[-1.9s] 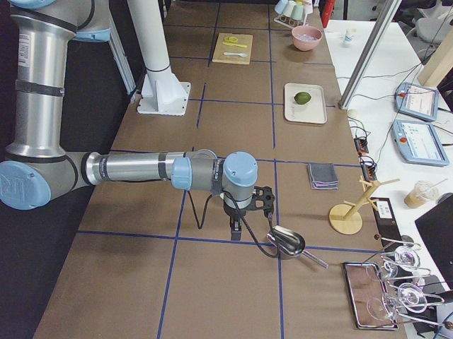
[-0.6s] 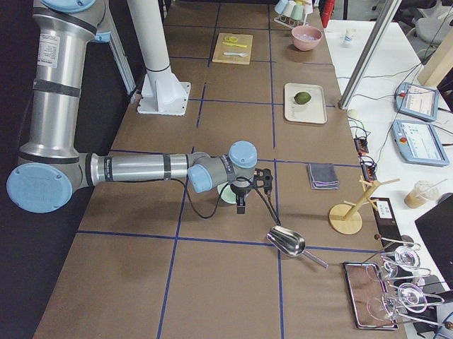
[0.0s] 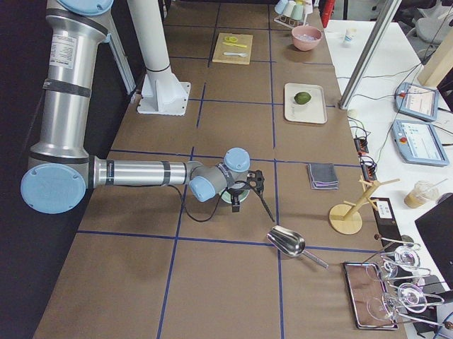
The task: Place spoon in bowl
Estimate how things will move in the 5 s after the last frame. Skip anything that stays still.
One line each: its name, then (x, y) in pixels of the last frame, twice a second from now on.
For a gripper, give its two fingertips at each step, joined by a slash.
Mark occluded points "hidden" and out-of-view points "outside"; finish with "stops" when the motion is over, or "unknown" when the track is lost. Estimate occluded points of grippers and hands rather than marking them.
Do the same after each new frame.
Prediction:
light green bowl: (234, 192) (234, 192) (238, 178) (245, 153) (249, 130) (246, 117) (243, 104) (241, 96) stops
robot's right gripper: (234, 189)/(235, 209) (231, 195)/(231, 210) (232, 200)/(232, 201) (241, 172)/(240, 172) (245, 133)/(245, 134) (238, 110)/(238, 111) (238, 103)/(237, 103) (240, 99)/(236, 105) (249, 99)/(244, 111) (255, 130)/(256, 145) (238, 189)/(243, 211)

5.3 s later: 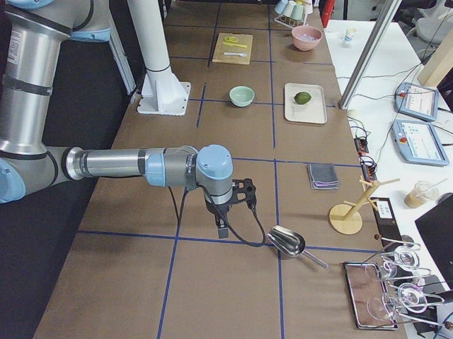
white spoon: (236, 54) (236, 54) (236, 54) (236, 54) (236, 54) (236, 54) (236, 54) (237, 55) (237, 57) (238, 64) (238, 73)
robot's left gripper: outside/(261, 6) (263, 19)/(261, 26) (251, 38)/(250, 45) (241, 45)/(239, 53) (239, 48)/(237, 55) (238, 51)/(237, 56) (238, 54)/(237, 57) (238, 55)/(237, 56) (240, 57)/(239, 59) (243, 65)/(242, 66) (238, 78)/(237, 79)

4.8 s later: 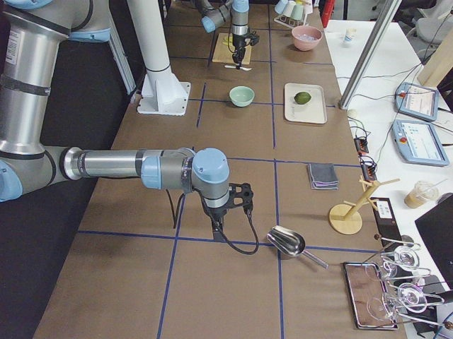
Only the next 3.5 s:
white spoon: (239, 68) (237, 78) (236, 88) (236, 94) stops
robot's left gripper: (241, 70)/(240, 71) (239, 87)/(238, 88) (240, 93)/(238, 94) (241, 92)/(237, 96) (245, 84)/(238, 91) (256, 57)/(250, 64) (269, 27)/(265, 34) (262, 0)/(259, 7)

